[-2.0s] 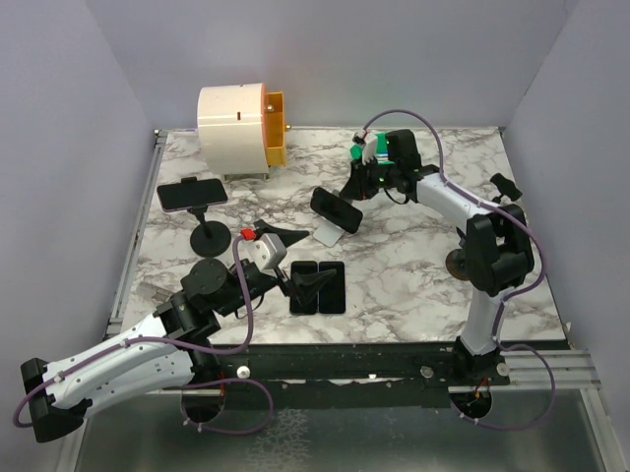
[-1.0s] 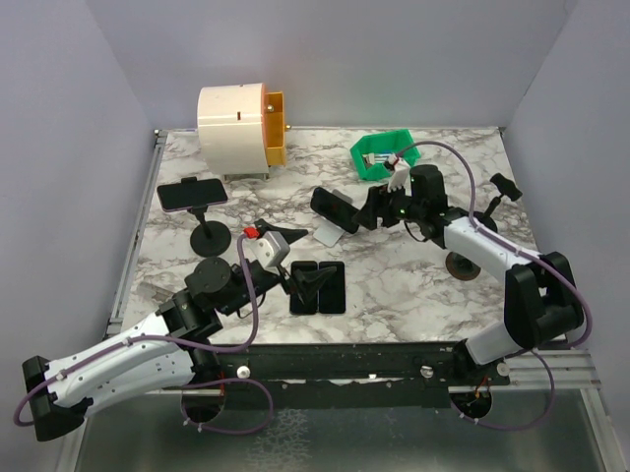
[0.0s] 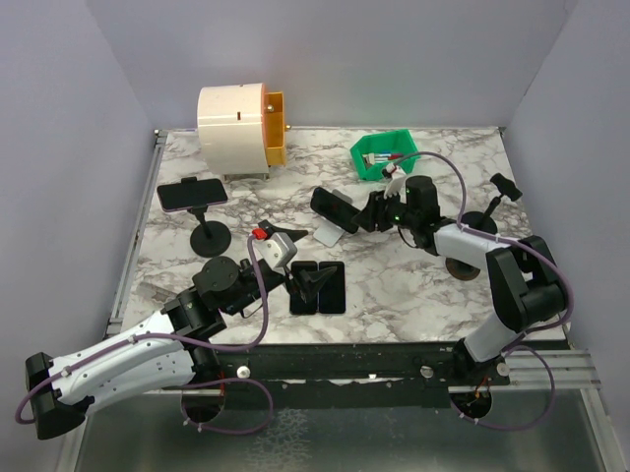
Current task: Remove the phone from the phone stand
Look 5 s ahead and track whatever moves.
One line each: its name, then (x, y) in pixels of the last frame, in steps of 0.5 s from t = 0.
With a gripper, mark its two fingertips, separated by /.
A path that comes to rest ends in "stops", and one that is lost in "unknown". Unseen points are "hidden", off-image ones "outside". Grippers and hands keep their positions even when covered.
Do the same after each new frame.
black phone with blue edge: (336, 209) (336, 210) (338, 210) (343, 207) (359, 238) (365, 260) (370, 283) (370, 288) stops
robot's left gripper: (309, 232)/(335, 266) (309, 232)/(335, 266) (309, 232)/(335, 266) (307, 231)/(334, 265) (321, 224)/(344, 265) (349, 256)/(351, 305) (359, 262)/(358, 310) (361, 268)/(361, 308) (362, 277)/(362, 302) (362, 287)/(362, 294) (360, 290)/(360, 294)
robot's right gripper: (352, 220)/(361, 217) (351, 218)/(356, 216) (353, 217)/(356, 215) (359, 214)/(362, 213) (380, 243)/(382, 241) (392, 270)/(393, 266) (397, 283)/(397, 278) (396, 286)/(396, 280) (395, 286)/(395, 281) (395, 287)/(395, 281) (396, 293)/(395, 274)

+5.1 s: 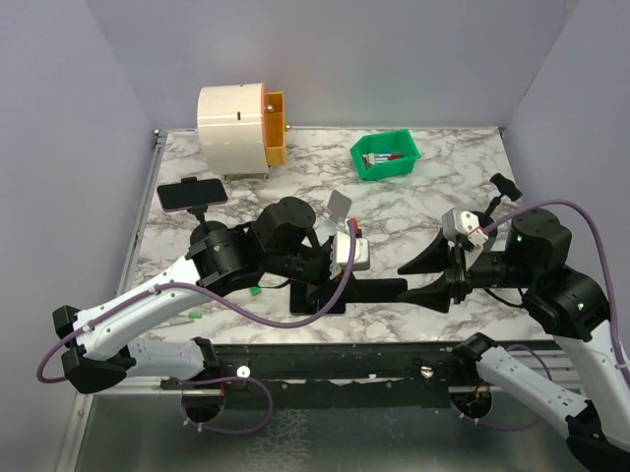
black phone with blue edge: (368, 290) (357, 278) (357, 255) (360, 246) (364, 242) (366, 241) (366, 243) (363, 245) (358, 252) (361, 287) (361, 287)
robot's left gripper: (359, 290)/(359, 294) (350, 280)/(351, 284) (349, 256)/(350, 260) (352, 247)/(353, 251) (357, 246)/(358, 250) (359, 245)/(361, 249) (361, 245)/(362, 249) (328, 227)/(346, 264) (290, 216)/(321, 246) (277, 214)/(313, 239) (278, 216)/(314, 241)
robot's right gripper: (397, 296)/(396, 272) (406, 286)/(412, 255) (392, 266)/(396, 241) (387, 250)/(383, 228) (382, 242)/(376, 225) (379, 238)/(372, 226) (373, 235)/(370, 231) (368, 240)/(366, 236) (354, 256)/(356, 254) (361, 274)/(364, 274) (358, 276)/(360, 276)

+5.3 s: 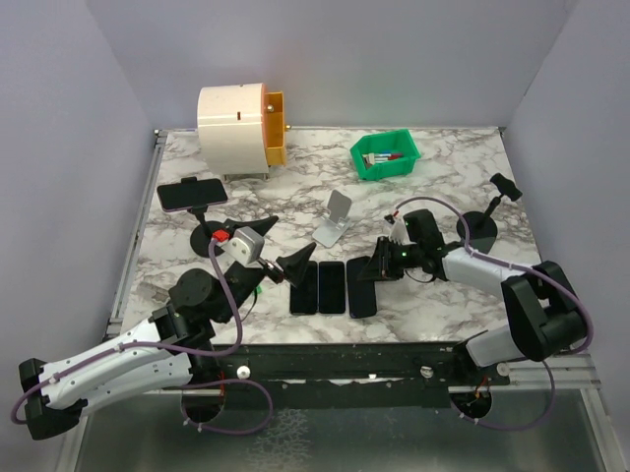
robot's right gripper: (360, 277)/(362, 278) (361, 277)/(363, 278) (361, 279)/(368, 282) (365, 278)/(375, 281) (371, 285)/(382, 288) (371, 288)/(379, 291) (368, 287)/(375, 290) (375, 256)/(385, 258) (363, 201)/(380, 201) (339, 198)/(355, 196) (339, 199)/(346, 198)

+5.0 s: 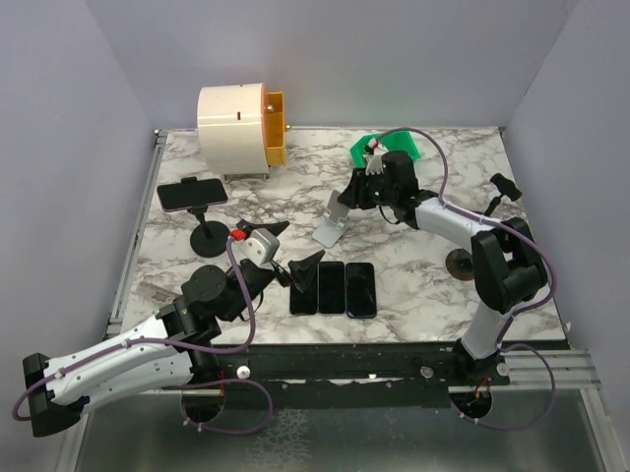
silver folding phone stand: (333, 219) (349, 208) (392, 202) (418, 202) (424, 205) stops
robot's left gripper: (291, 223)/(324, 250) (294, 224)/(326, 252) (298, 227)/(329, 256) (298, 228)/(328, 257) (299, 228)/(329, 258) (298, 226)/(330, 253) (256, 196)/(297, 202) (201, 192)/(237, 176) (186, 239)/(209, 212) (178, 235)/(192, 208) (171, 226)/(183, 196)
robot's right gripper: (339, 199)/(346, 198) (359, 194)/(359, 194) (424, 184)/(425, 184) (443, 189)/(444, 189) (443, 191)/(453, 196) (451, 181)/(468, 192) (375, 188)/(394, 188) (356, 232)/(372, 230) (356, 230)/(371, 227) stops

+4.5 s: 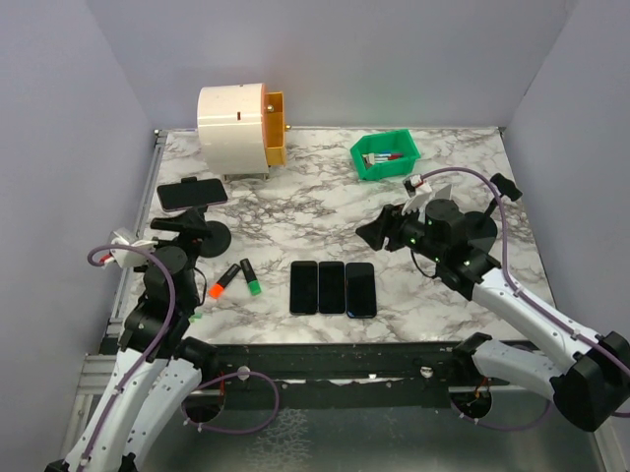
black phone with purple edge: (192, 195) (192, 195) (192, 195) (192, 195) (192, 195) (192, 195) (192, 194) (191, 192) (191, 190) (205, 169) (263, 170)
black round-base phone stand: (207, 221) (207, 221) (207, 221) (207, 221) (207, 221) (207, 221) (205, 222) (202, 224) (198, 226) (210, 206) (266, 206)
robot's left gripper: (178, 235)/(192, 209) (171, 226)/(184, 196) (173, 217)/(181, 195) (170, 209)/(175, 190) (167, 204)/(170, 190) (166, 202)/(168, 191) (168, 199)/(169, 193) (169, 193)/(169, 192) (167, 186)/(168, 184) (180, 163)/(181, 162) (241, 155)/(242, 154)

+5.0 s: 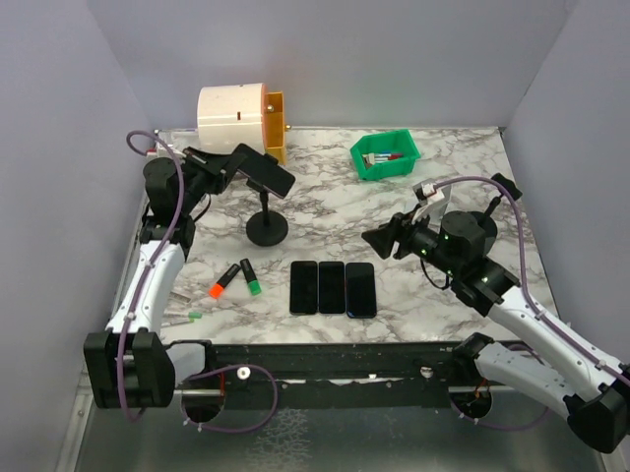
black phone with purple edge: (263, 170) (298, 155) (340, 178) (345, 180) (344, 182) (343, 180) (341, 179) (339, 179) stops
black round-base phone stand: (266, 206) (293, 186) (333, 207) stops
robot's left gripper: (242, 155)/(242, 153) (283, 130)/(283, 129) (332, 154)/(333, 154) (339, 156)/(339, 156) (339, 158)/(339, 158) (337, 156)/(337, 157) (336, 157)/(337, 158) (332, 154)/(337, 163) (316, 131)/(328, 147) (281, 132)/(299, 139) (253, 164)/(274, 161)
robot's right gripper: (363, 233)/(378, 227) (371, 229)/(387, 222) (379, 228)/(395, 220) (382, 226)/(398, 219) (377, 226)/(394, 219) (374, 224)/(390, 217) (374, 223)/(391, 217) (374, 223)/(391, 217) (374, 224)/(393, 217) (359, 199)/(387, 195) (348, 156)/(387, 157)

